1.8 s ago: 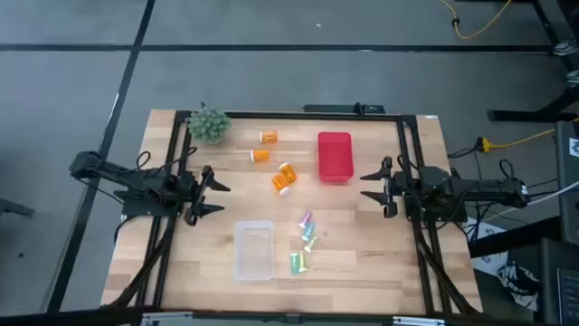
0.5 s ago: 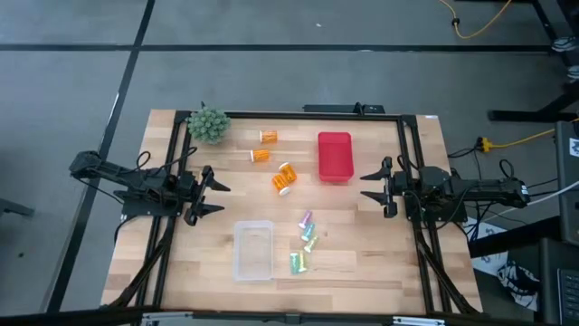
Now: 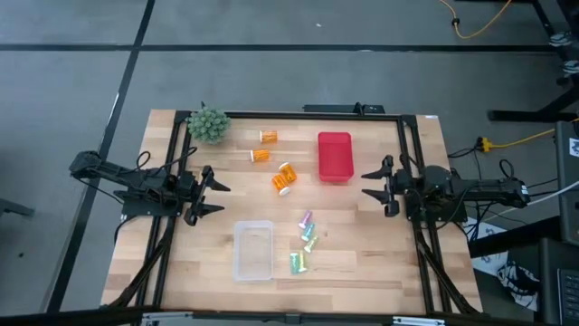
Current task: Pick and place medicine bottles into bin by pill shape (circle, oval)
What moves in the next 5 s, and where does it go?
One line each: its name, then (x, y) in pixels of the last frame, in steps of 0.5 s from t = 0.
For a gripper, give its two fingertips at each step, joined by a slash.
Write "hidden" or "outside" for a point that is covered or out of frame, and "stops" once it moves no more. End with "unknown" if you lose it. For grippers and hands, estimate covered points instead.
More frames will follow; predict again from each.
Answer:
robot's left gripper: (231, 191)/(226, 207) (231, 191)/(226, 207) (231, 191)/(226, 207) (231, 191)/(226, 207) (231, 186)/(228, 203) (225, 173)/(224, 192) (213, 142)/(221, 156) (232, 145)/(239, 158) (240, 148)/(247, 162) (246, 139)/(255, 150) (249, 130)/(259, 141)
robot's right gripper: (362, 190)/(361, 177) (370, 191)/(367, 176) (371, 165)/(373, 151) (350, 169)/(352, 157) (351, 173)/(354, 162) (353, 154)/(359, 144) (355, 136)/(362, 126) (341, 153)/(346, 144) (326, 152)/(330, 142) (325, 144)/(330, 132) (326, 143)/(332, 133)

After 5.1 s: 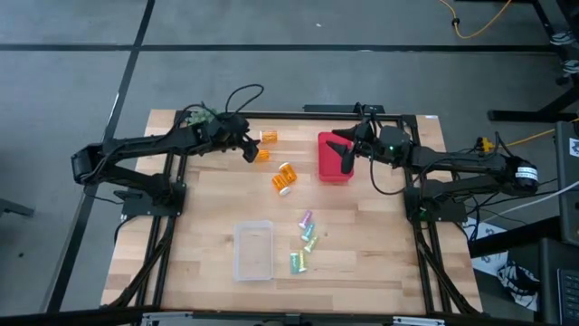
robot's left gripper: (250, 131)/(260, 141) (251, 131)/(260, 143) (258, 142)/(265, 155) (267, 133)/(273, 147) (267, 133)/(273, 147) (268, 133)/(274, 147) (265, 134)/(271, 147) (256, 140)/(262, 153) (258, 143)/(263, 156) (257, 146)/(262, 159) (258, 150)/(262, 162)
robot's right gripper: (326, 142)/(331, 132) (322, 148)/(326, 137) (320, 163)/(322, 151) (321, 151)/(325, 139) (323, 154)/(327, 144) stops

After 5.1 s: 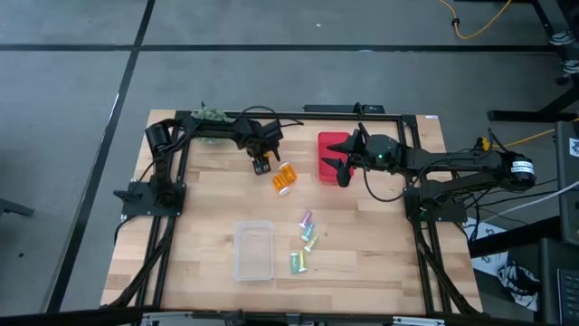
orange medicine bottle: (262, 156) (288, 145) (312, 139) (329, 150) (334, 155) (335, 155) (338, 161) stops
robot's left gripper: (258, 151)/(262, 162) (273, 139)/(277, 147) (314, 135)/(317, 143) (333, 148)/(336, 156) (334, 153)/(337, 161) (335, 152)/(337, 160) (334, 149)/(338, 162) (333, 149)/(337, 163) (300, 128)/(306, 142) (270, 106)/(279, 119) (267, 115)/(275, 126)
robot's right gripper: (322, 159)/(327, 148) (325, 145)/(332, 136) (349, 136)/(354, 122) (346, 154)/(348, 139) (346, 155)/(348, 139) (345, 155)/(347, 140) (345, 156)/(347, 140) (345, 156)/(347, 140) (346, 155)/(348, 139) (346, 148)/(350, 133) (346, 148)/(350, 133)

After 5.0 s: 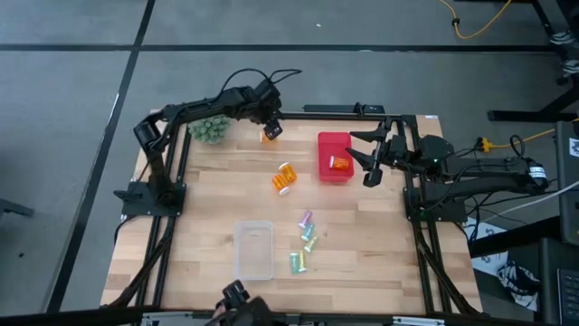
robot's left gripper: (267, 115)/(275, 126) (263, 121)/(271, 131) (263, 125)/(270, 135) (261, 129)/(267, 139) (262, 130)/(268, 141) (265, 133)/(271, 143) (268, 137)/(273, 148) stops

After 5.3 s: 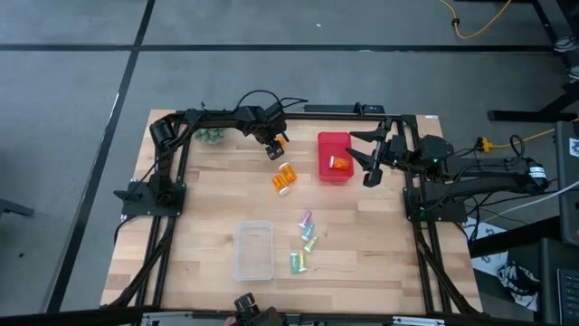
orange medicine bottle: (277, 140) (289, 139) (302, 137) (314, 137) (324, 141) (335, 145) (332, 149) stops
robot's left gripper: (271, 139)/(276, 148) (272, 140)/(277, 149) (280, 139)/(284, 146) (317, 139)/(320, 147) (324, 146)/(327, 153) (334, 143)/(337, 151) (332, 144)/(335, 154) (329, 136)/(334, 150) (283, 140)/(289, 154) (262, 160)/(266, 175) (268, 167)/(264, 182)

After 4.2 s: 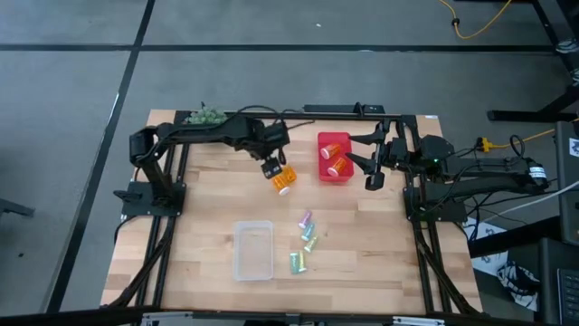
orange medicine bottle: (280, 185) (280, 185) (280, 185) hidden hidden hidden hidden (329, 147) (329, 151) stops
robot's left gripper: (265, 150)/(272, 163) (266, 165)/(263, 181) (275, 169)/(270, 184) (282, 175)/(276, 188) (283, 179)/(276, 193) (280, 180)/(275, 192) (296, 161)/(295, 172) (333, 143)/(334, 153) (337, 153)/(338, 163) (335, 146)/(338, 160) (312, 137)/(316, 152)

